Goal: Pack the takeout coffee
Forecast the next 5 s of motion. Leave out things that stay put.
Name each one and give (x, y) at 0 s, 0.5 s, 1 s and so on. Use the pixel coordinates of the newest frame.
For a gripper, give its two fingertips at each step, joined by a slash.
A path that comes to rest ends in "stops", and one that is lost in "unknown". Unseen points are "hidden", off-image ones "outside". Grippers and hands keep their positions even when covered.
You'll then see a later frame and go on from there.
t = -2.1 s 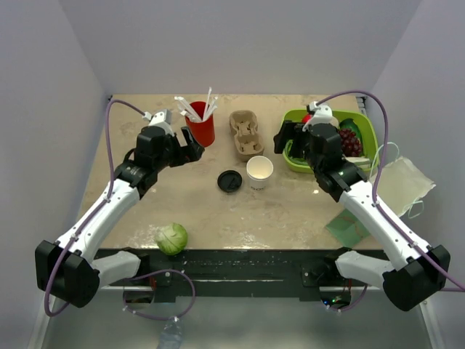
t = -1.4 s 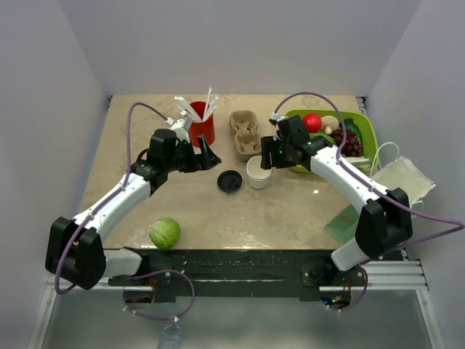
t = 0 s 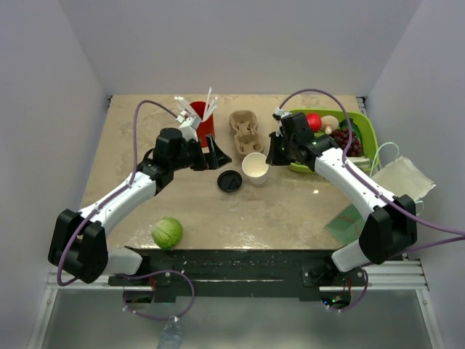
white paper cup: (255, 167) (253, 168) (254, 171) (261, 168) (268, 163) (273, 157) (255, 146) (202, 172) (189, 172) (189, 175) (188, 178)
white paper cup: (256, 170) (254, 171) (256, 174) (266, 178) (273, 182) (280, 186) stops
robot's left gripper: (213, 161)/(231, 160) (235, 163)/(251, 161) (242, 165)/(258, 162) (246, 167)/(261, 165) (248, 166)/(258, 166) (242, 155)/(261, 158) (192, 140)/(215, 138) (150, 162)/(174, 152) stops
robot's right gripper: (268, 161)/(268, 161) (265, 162)/(265, 162) (263, 164)/(264, 164) (261, 161)/(261, 161) (266, 161)/(266, 161) (280, 145)/(281, 145) (269, 130)/(269, 130) (204, 160)/(204, 160) (195, 160)/(195, 160) (195, 162)/(205, 160) (222, 152)/(237, 144)

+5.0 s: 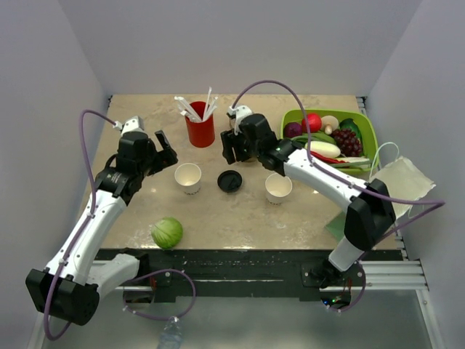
black cup lid: (230, 181) (230, 181) (230, 181) (230, 181) (225, 158) (216, 162) (215, 162) (215, 165) (216, 170) stops
robot's left gripper: (150, 163)/(175, 153) (152, 164)/(176, 154) (152, 164)/(176, 154) (153, 163)/(177, 153) (184, 156)/(204, 156) (197, 159)/(210, 159) (208, 163)/(210, 163) (207, 166)/(208, 166) (209, 173)/(210, 171) (211, 177)/(212, 176) (209, 178)/(213, 172)
robot's right gripper: (224, 154)/(239, 147) (239, 170)/(246, 168) (240, 176)/(245, 175) (241, 178)/(242, 178) (238, 152)/(238, 152) (226, 154)/(226, 154) (225, 155)/(225, 154) (233, 175)/(237, 149) (233, 195)/(227, 173) (224, 186)/(219, 168) (221, 178)/(220, 173)

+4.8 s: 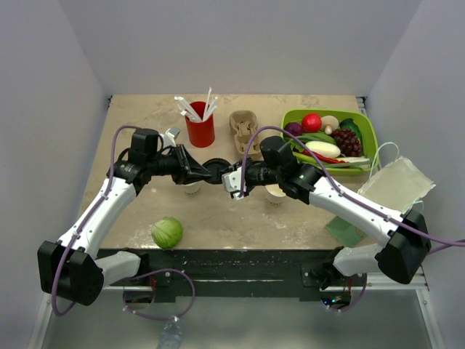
black cup lid: (217, 171) (215, 168) (206, 172) (193, 172) stops
robot's left gripper: (210, 177)/(211, 175) (206, 177)/(217, 163) (175, 143)/(192, 132) (151, 173)/(173, 159) (156, 175)/(176, 163) (164, 179)/(183, 168) (168, 180)/(187, 169) (173, 179)/(191, 169) (177, 180)/(195, 170) stops
robot's right gripper: (223, 181)/(220, 171) (220, 176)/(220, 171) (214, 181)/(214, 176) (194, 174)/(195, 172) (192, 170)/(195, 169) (191, 168)/(195, 167) (193, 167)/(199, 165) (196, 164)/(202, 163) (197, 166)/(203, 165) (197, 169)/(204, 168) (195, 172)/(204, 170)

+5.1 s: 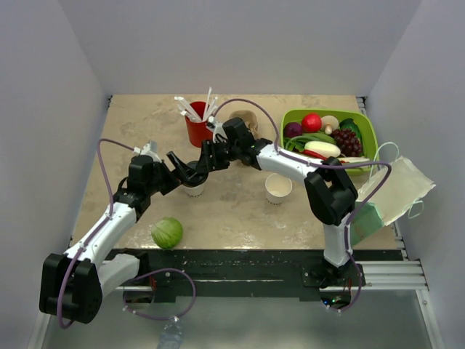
white paper cup: (193, 181) (193, 180) (190, 178) (187, 176) (185, 174) (182, 172) (181, 170) (180, 169) (179, 169) (183, 170) (202, 181)
black cup lid: (195, 174) (193, 176) (190, 174) (187, 172) (186, 171) (183, 169) (181, 167) (181, 163) (198, 153) (209, 147) (225, 157)
robot's left gripper: (180, 181)/(195, 171) (180, 183)/(194, 172) (175, 183)/(189, 173) (174, 183)/(186, 174) (172, 182)/(182, 174) (170, 181)/(179, 173) (172, 179)/(181, 172) (167, 178)/(181, 167) (154, 163)/(171, 149) (168, 172)/(170, 171) (191, 177)/(191, 176)
robot's right gripper: (195, 173)/(204, 171) (194, 178)/(204, 175) (195, 176)/(205, 174) (195, 173)/(201, 172) (192, 168)/(201, 166) (190, 169)/(198, 168) (190, 167)/(191, 167) (191, 164)/(192, 164) (211, 150)/(211, 150) (222, 147)/(222, 147) (229, 157)/(230, 157)

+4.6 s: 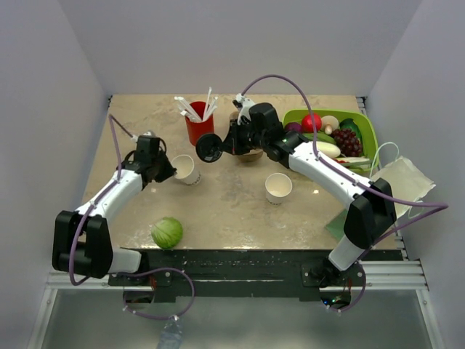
white paper cup: (186, 170) (209, 184) (224, 195) stops
black cup lid: (209, 148) (230, 161) (244, 174) (238, 183) (227, 189) stops
robot's left gripper: (175, 172)/(175, 172) (199, 182)/(200, 182) (211, 193)/(214, 193) (186, 172)/(211, 169) (188, 166)/(211, 164) (203, 179)/(223, 179) (204, 187)/(223, 186) (205, 188)/(223, 188) stops
robot's right gripper: (221, 148)/(221, 148) (238, 157)/(238, 157) (259, 175)/(259, 175) (250, 177)/(250, 177) (238, 185)/(238, 185) stops

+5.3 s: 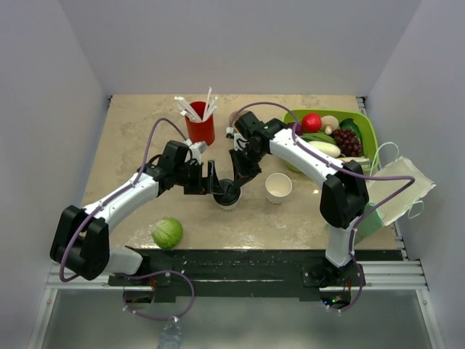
robot's left gripper: (207, 193)/(223, 192) (208, 189)/(224, 188) (208, 190)/(225, 189) (210, 189)/(225, 189) (214, 189)/(224, 189) (216, 189)/(219, 189) (209, 190)/(220, 187) (208, 184)/(223, 181) (214, 185)/(223, 183) (216, 183)/(221, 182) (210, 187)/(221, 184)
robot's right gripper: (236, 187)/(236, 187) (237, 186)/(237, 186) (239, 187)/(240, 187) (236, 186)/(242, 185) (235, 188)/(243, 186) (234, 188)/(241, 187) (230, 185)/(240, 183) (223, 177)/(234, 174) (226, 185)/(235, 182) stops

